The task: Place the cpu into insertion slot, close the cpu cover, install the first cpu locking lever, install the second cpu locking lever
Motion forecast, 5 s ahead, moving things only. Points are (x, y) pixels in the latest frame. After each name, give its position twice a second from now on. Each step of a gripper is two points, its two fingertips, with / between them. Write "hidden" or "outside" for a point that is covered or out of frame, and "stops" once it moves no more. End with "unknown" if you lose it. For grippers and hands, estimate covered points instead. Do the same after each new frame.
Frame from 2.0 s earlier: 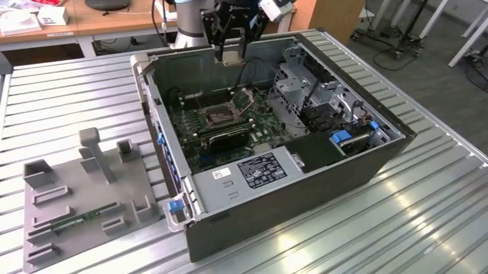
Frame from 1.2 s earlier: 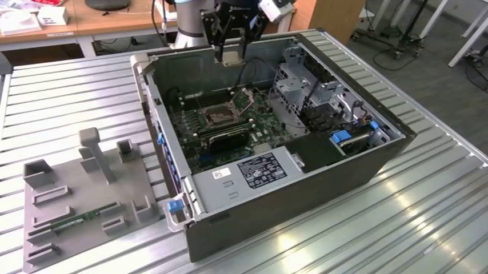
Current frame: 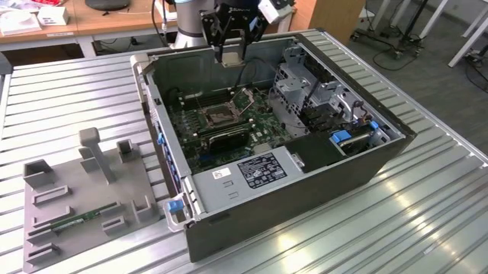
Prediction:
square silver CPU chip: (231, 59) (231, 61) (230, 63) (230, 65) (230, 66) (230, 67) (230, 68) stops
gripper: (239, 64)/(220, 66) (238, 65)/(220, 67) (237, 67)/(219, 70) (238, 69)/(219, 71) (238, 71)/(219, 72) (239, 73)/(220, 73) (240, 74)/(220, 73) (240, 75)/(221, 73) (241, 77)/(221, 73) stops

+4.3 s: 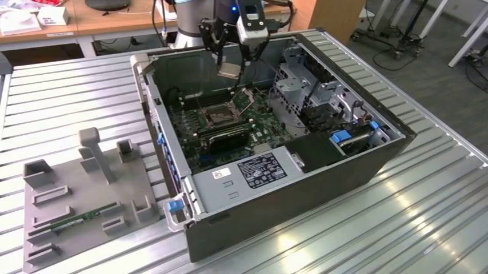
gripper: (241, 77)/(222, 73) (241, 79)/(223, 74) (241, 80)/(224, 74) (241, 81)/(224, 74) (242, 83)/(225, 75) (242, 84)/(226, 75) (241, 85)/(228, 76) (241, 87)/(229, 77) (241, 88)/(230, 77) stops

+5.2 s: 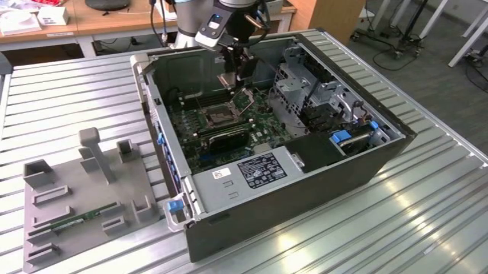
square silver CPU chip: (229, 79) (229, 80) (228, 81) (227, 84) (226, 87) (226, 90) (226, 93) (225, 95) (225, 96) stops
gripper: (239, 91)/(231, 79) (239, 92)/(231, 80) (238, 93)/(230, 81) (237, 95)/(229, 83) (236, 98)/(228, 86) (236, 100)/(228, 88) (235, 103)/(227, 91) (235, 105)/(227, 93) (235, 107)/(227, 95) stops

